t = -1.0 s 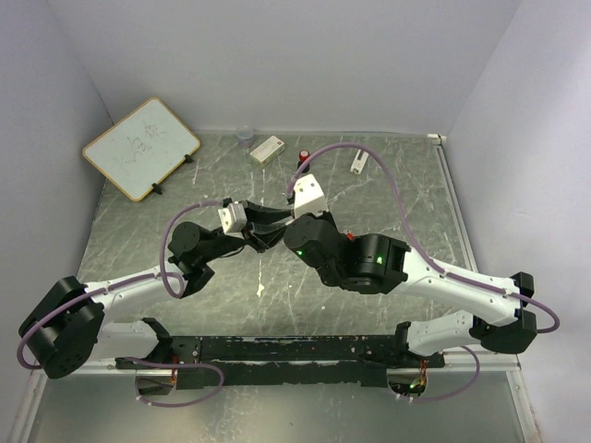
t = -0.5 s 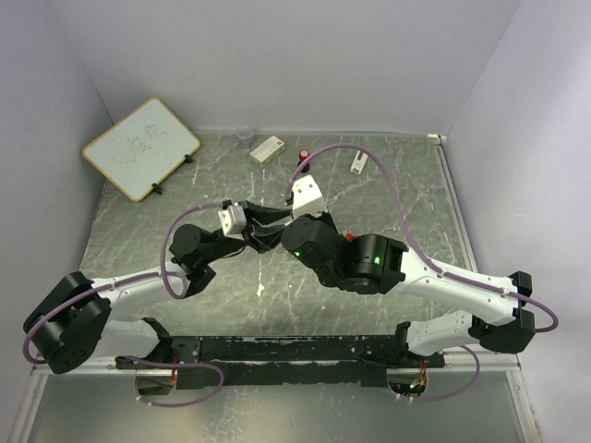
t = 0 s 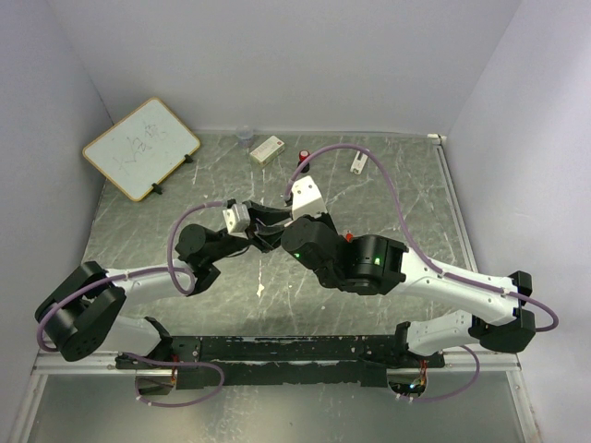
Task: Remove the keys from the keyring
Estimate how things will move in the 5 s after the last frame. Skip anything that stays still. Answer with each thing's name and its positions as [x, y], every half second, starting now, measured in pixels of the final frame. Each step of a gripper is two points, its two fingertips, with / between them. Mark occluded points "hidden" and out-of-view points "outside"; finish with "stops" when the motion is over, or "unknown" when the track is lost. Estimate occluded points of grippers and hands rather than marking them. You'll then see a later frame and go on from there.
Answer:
robot's left gripper: [297, 212]/[302, 223] [298, 211]/[302, 222] [300, 214]/[303, 222] [301, 217]/[303, 221] [301, 215]/[304, 224] [302, 218]/[303, 221] [298, 214]/[298, 214] [291, 205]/[291, 205] [286, 202]/[286, 202] [279, 205]/[279, 205] [273, 208]/[273, 208]
robot's right gripper: [307, 220]/[308, 220] [306, 221]/[307, 220] [305, 221]/[306, 220] [304, 222]/[305, 221] [304, 222]/[305, 222] [303, 223]/[305, 222] [303, 222]/[304, 222] [299, 223]/[300, 223] [295, 225]/[296, 224] [289, 227]/[290, 226] [288, 227]/[289, 226]

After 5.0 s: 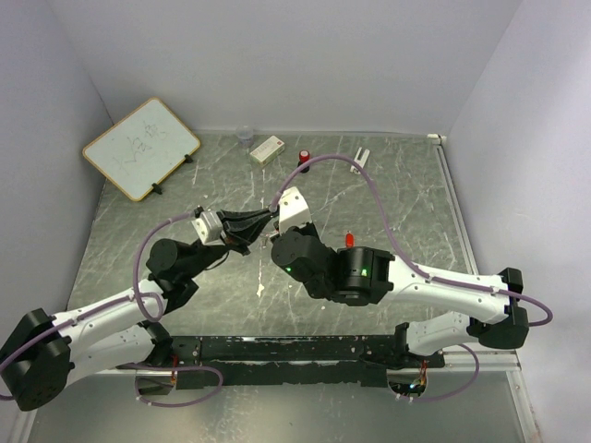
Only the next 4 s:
metal keyring with clips: [271, 224] [262, 220] [270, 220] [271, 227] [276, 232] [276, 237] stops
robot's left gripper: [272, 208]/[272, 208] [259, 201]/[259, 201] [276, 201]/[276, 201] [270, 213]/[270, 213] [279, 214]/[279, 214] [272, 216]/[284, 220] [265, 211]/[284, 217] [247, 197]/[270, 206] [220, 197]/[247, 204]
robot's right gripper: [288, 227]/[289, 227] [300, 232]/[301, 231] [342, 204]/[343, 204] [339, 212]/[340, 212] [327, 216]/[328, 216] [322, 210]/[323, 210] [319, 212]/[327, 211] [328, 205]/[346, 204] [365, 193]/[399, 204]

